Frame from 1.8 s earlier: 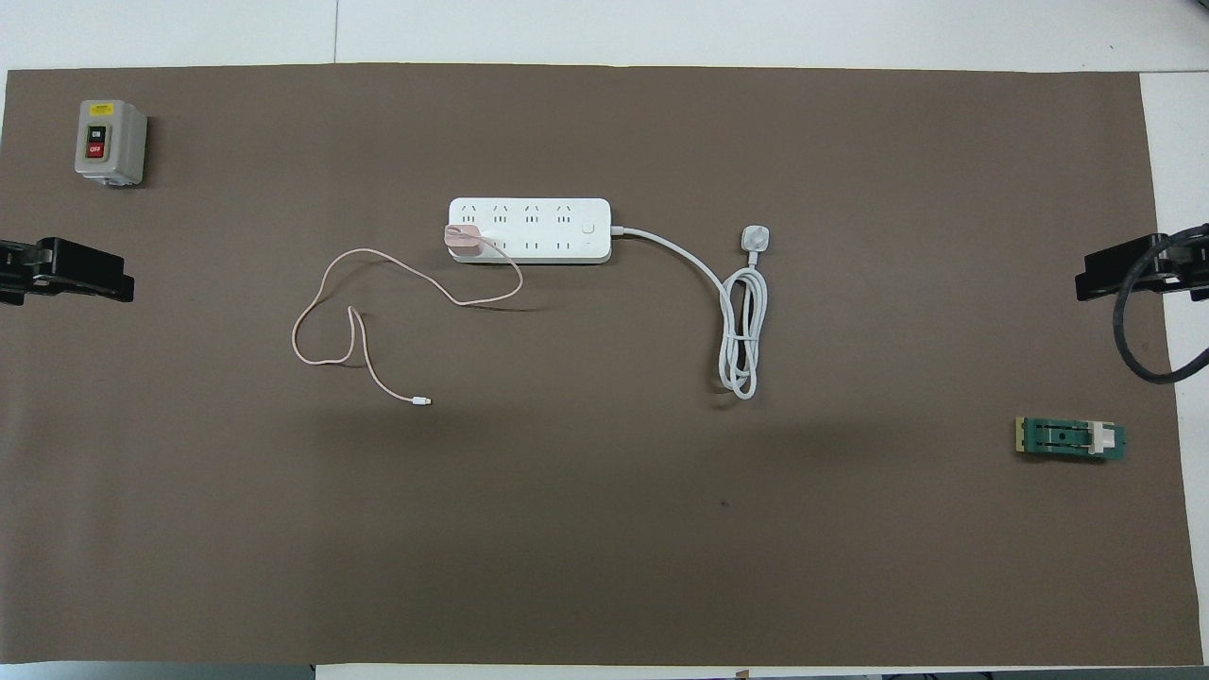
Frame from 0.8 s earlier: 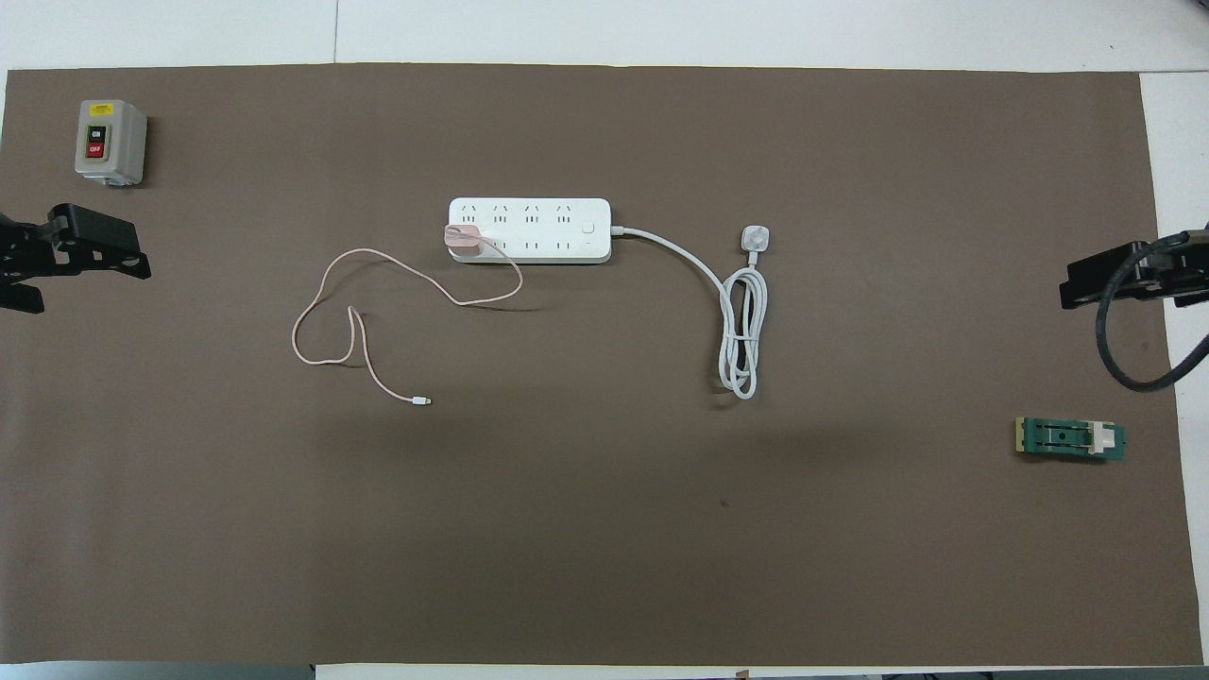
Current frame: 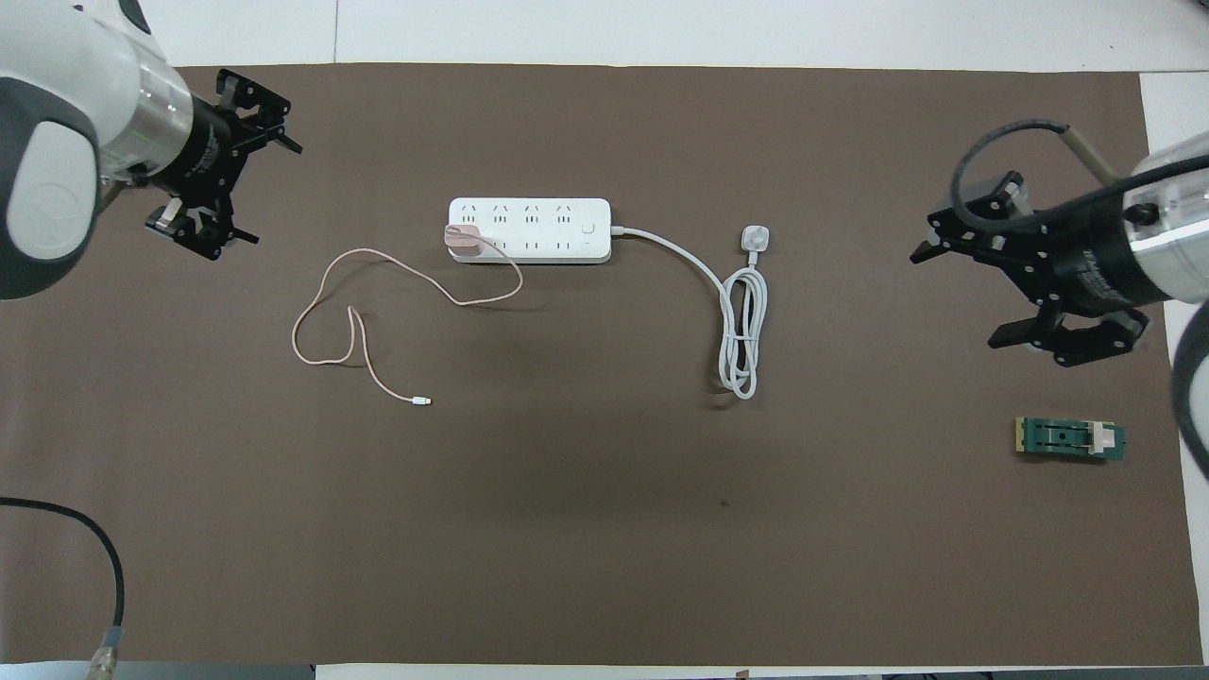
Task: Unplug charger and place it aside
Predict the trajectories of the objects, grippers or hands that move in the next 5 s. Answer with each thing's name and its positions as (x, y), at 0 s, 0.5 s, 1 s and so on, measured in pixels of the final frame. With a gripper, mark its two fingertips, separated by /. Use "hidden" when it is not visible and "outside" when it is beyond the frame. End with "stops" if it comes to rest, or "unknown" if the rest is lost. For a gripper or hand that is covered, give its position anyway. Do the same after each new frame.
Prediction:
robot's left gripper: (286, 149)/(246, 232) (416, 166)/(406, 238) (438, 178)/(430, 245) (472, 189)/(463, 256) (468, 202)/(459, 269) (467, 203)/(458, 269) (464, 207)/(454, 272) (463, 205)/(454, 271) (461, 228)/(458, 253) (461, 239)/(460, 240) (460, 239)/(460, 240)
robot's right gripper: (994, 333)/(921, 256) (775, 282)/(740, 203) (655, 257)/(640, 188) (609, 245)/(610, 176) (583, 260)/(587, 195) (582, 270)/(585, 207) (582, 268)/(583, 204) (587, 265)/(587, 201) stops

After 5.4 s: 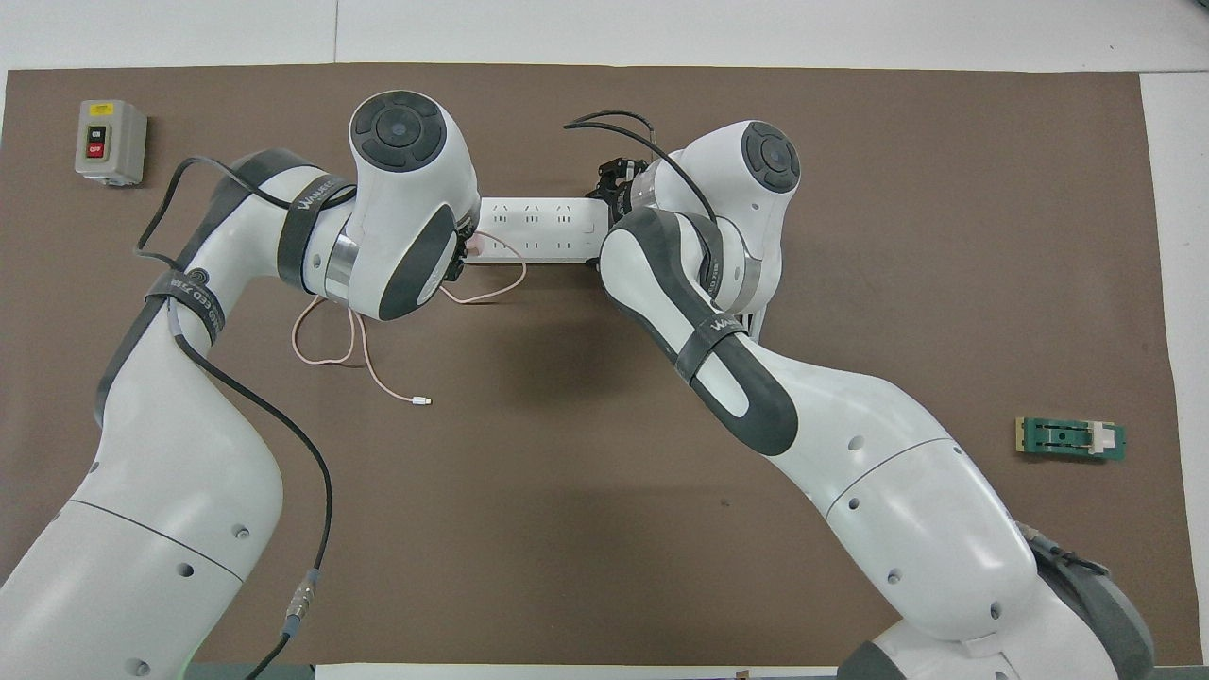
pink charger with cable: hidden (439, 220) (401, 199) (305, 188) (179, 235) (172, 336) (219, 367) (212, 392) stops
robot's left gripper: (459, 238)/(459, 240) (429, 214)/(429, 216) (422, 200)/(422, 202) (293, 176)/(292, 177) (164, 228)/(162, 229) (171, 330)/(169, 330) (220, 361)/(218, 361) (230, 362)/(163, 367) (91, 293)/(4, 306) (18, 274)/outside (67, 293)/outside
robot's right gripper: (592, 259)/(592, 200) (592, 259)/(592, 200) (593, 259)/(592, 197) (635, 232)/(632, 163) (757, 218)/(724, 141) (1050, 243)/(955, 187) (1160, 306)/(1041, 299) (1153, 288)/(1038, 296) (1182, 311)/(1069, 324) (1187, 323)/(1072, 342) (1184, 319)/(1070, 338)

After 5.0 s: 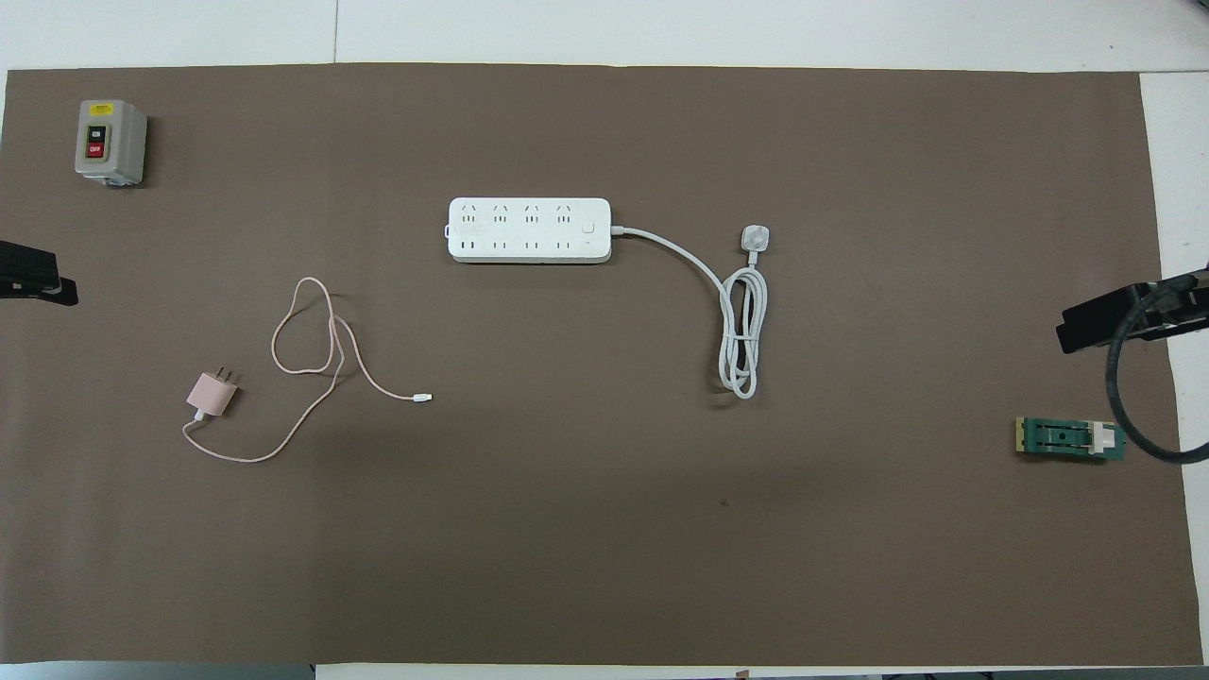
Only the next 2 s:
robot's left gripper: (62, 294)/outside (106, 288)/(5, 300) (126, 286)/(25, 294) (128, 301)/(27, 308) (129, 302)/(29, 308)

